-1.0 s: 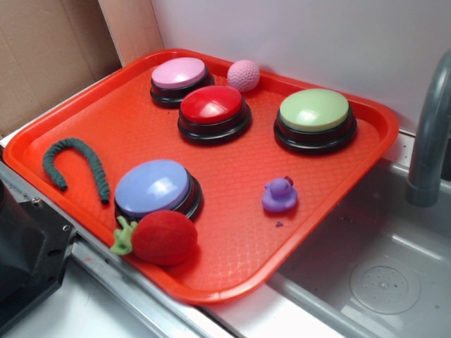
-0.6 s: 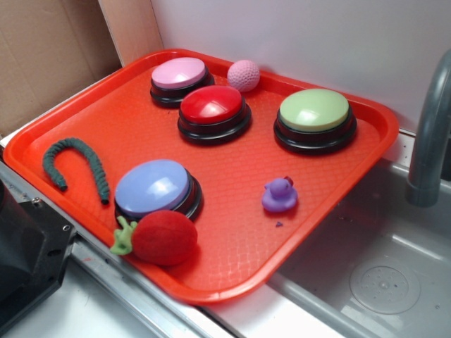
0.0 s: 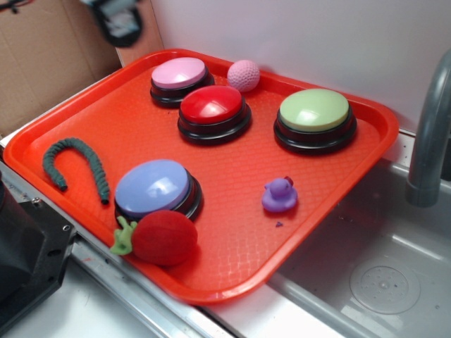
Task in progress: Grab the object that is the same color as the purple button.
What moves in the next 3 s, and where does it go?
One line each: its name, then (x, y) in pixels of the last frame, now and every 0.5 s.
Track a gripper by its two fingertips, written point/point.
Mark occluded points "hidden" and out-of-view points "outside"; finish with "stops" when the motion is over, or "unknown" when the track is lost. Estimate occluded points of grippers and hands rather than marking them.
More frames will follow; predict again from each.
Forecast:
purple rubber duck: (280, 195) (280, 195) (280, 195) (280, 195) (277, 195) (254, 170) (213, 66)
robot's right gripper: (125, 20)/(141, 45) (234, 109)/(254, 154) (274, 160)/(298, 206) (281, 173)/(304, 215) (291, 199)/(303, 226) (264, 185)/(277, 213) (216, 61)/(234, 85)

